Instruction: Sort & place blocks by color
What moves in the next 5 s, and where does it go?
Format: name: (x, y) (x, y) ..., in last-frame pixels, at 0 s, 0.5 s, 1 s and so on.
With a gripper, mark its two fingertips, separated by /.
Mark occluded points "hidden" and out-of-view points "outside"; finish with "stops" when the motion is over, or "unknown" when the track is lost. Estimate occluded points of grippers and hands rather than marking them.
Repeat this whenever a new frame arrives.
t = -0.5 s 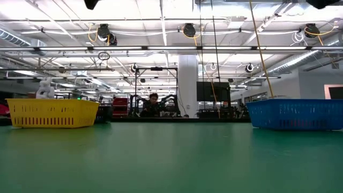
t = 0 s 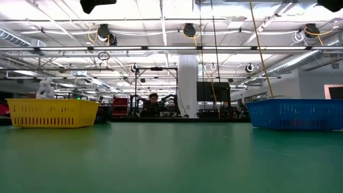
robot's left gripper: (117, 2)/outside (117, 2)/outside (117, 3)/outside (117, 3)/outside outside (116, 19)/(112, 1) (115, 39)/(111, 20) (108, 57)/(105, 37) (107, 63)/(105, 45) (106, 70)/(105, 53) (103, 80)/(103, 64)
robot's right gripper: outside outside outside outside outside outside/(284, 2) outside/(274, 2) (274, 5)/(269, 19) (276, 8)/(269, 23) (279, 16)/(271, 30) (279, 19)/(271, 33)

